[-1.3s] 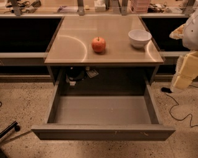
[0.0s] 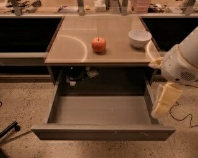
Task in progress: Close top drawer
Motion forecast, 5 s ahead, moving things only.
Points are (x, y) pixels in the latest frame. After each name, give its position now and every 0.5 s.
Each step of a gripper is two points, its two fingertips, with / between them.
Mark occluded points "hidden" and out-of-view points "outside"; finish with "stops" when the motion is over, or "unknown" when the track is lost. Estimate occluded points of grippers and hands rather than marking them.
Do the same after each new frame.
robot gripper with yellow fingers: (149, 65)/(155, 116) (143, 74)/(150, 126) (140, 84)/(148, 137) (135, 101)/(143, 153) (127, 114)/(136, 157) (131, 106)/(140, 156) (135, 94)/(144, 146) (137, 105)/(150, 155) (136, 116)/(153, 157) (136, 123)/(154, 157) (136, 125)/(154, 157)

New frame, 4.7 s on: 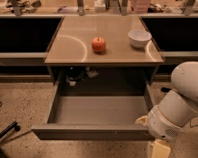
gray top drawer: (103, 104) (103, 104) (103, 104) (103, 103) (103, 98) (103, 91) (102, 85) (102, 83) (102, 78) (102, 78) (102, 75)
robot gripper with yellow fingers: (136, 123)/(154, 157) (133, 129)/(151, 157) (126, 141)/(140, 157) (121, 134)/(135, 157) (120, 129)/(133, 157) (117, 119)/(128, 150) (114, 109)/(124, 143) (113, 105)/(122, 138) (113, 96)/(122, 125) (115, 94)/(124, 123) (121, 87)/(128, 115)

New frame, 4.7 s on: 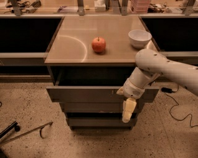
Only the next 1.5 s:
gray top drawer: (102, 78) (102, 74) stops
robot gripper with yellow fingers: (117, 93)/(125, 121) (122, 85)/(129, 111) (124, 82)/(131, 107) (124, 82)/(131, 106)

